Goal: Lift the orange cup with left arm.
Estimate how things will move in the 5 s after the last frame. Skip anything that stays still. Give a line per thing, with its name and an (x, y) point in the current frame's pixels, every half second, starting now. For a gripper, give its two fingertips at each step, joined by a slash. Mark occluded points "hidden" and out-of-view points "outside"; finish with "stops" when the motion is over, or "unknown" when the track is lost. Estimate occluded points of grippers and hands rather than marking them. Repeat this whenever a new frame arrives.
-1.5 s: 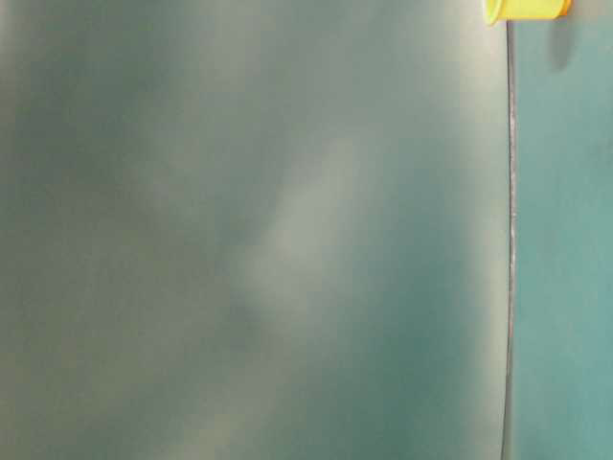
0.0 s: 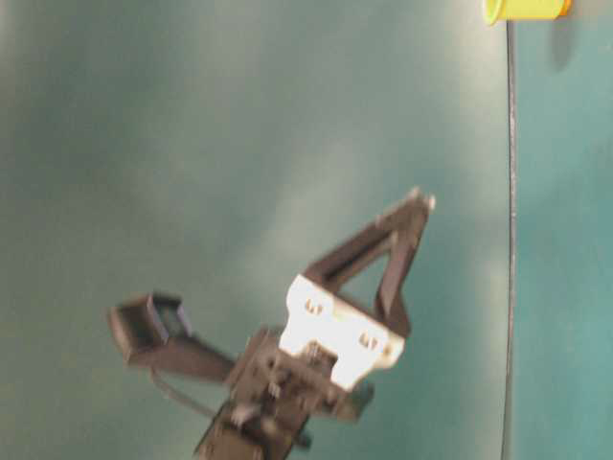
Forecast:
robot's left gripper: (388, 222)/(399, 203) (439, 157)/(459, 119) (448, 86)/(463, 31) (444, 29)/outside (456, 20)/outside (489, 25)/outside (530, 87)/(559, 29) (450, 50)/outside (454, 19)/outside (437, 31)/outside (435, 27)/outside

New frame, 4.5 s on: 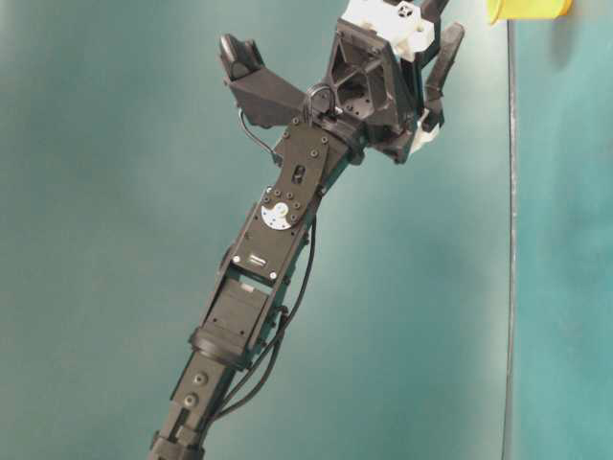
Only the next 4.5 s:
robot's left gripper: (435, 30)/outside (434, 27)/outside (449, 27)/outside (470, 40)/outside (478, 31)/outside (512, 23)/outside (520, 10)/outside outside outside outside

